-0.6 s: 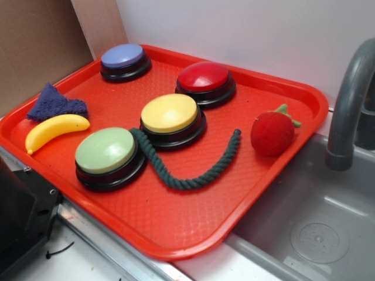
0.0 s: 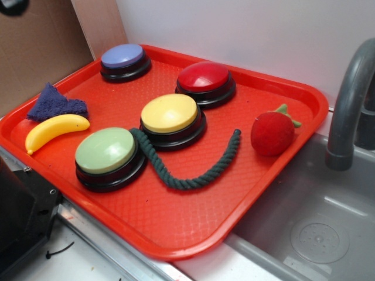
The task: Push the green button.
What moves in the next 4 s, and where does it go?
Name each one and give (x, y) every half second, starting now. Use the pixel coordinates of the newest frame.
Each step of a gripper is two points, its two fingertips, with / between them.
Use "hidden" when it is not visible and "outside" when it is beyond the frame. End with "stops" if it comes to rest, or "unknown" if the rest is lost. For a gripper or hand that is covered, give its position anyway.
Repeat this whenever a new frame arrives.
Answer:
robot's right gripper: (2, 0)/(27, 10) (65, 54)/(80, 75) (87, 100)/(100, 125) (111, 128)/(121, 155) (113, 130)/(123, 157) (102, 114)/(112, 142) (97, 102)/(107, 130) (92, 97)/(101, 125) (89, 90)/(98, 117)

